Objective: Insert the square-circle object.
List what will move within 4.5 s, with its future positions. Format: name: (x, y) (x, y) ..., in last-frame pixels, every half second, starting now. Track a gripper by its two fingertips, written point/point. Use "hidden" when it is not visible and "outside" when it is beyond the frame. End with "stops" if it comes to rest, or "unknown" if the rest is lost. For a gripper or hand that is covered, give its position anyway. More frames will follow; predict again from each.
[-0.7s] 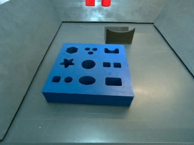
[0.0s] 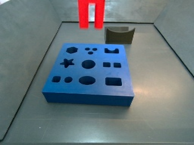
red two-pronged peg: (92, 5) (73, 28) (61, 45) (59, 53) (58, 60) (58, 63) (57, 63) (57, 68) (56, 74) (55, 75)
robot gripper: outside outside (47, 45)/(76, 46) (45, 54)/(74, 55) (45, 61)/(72, 62) (44, 64)/(71, 65) (43, 64)/(70, 65) (45, 68)/(70, 70) (45, 74)/(70, 76) (44, 76)/(69, 77)

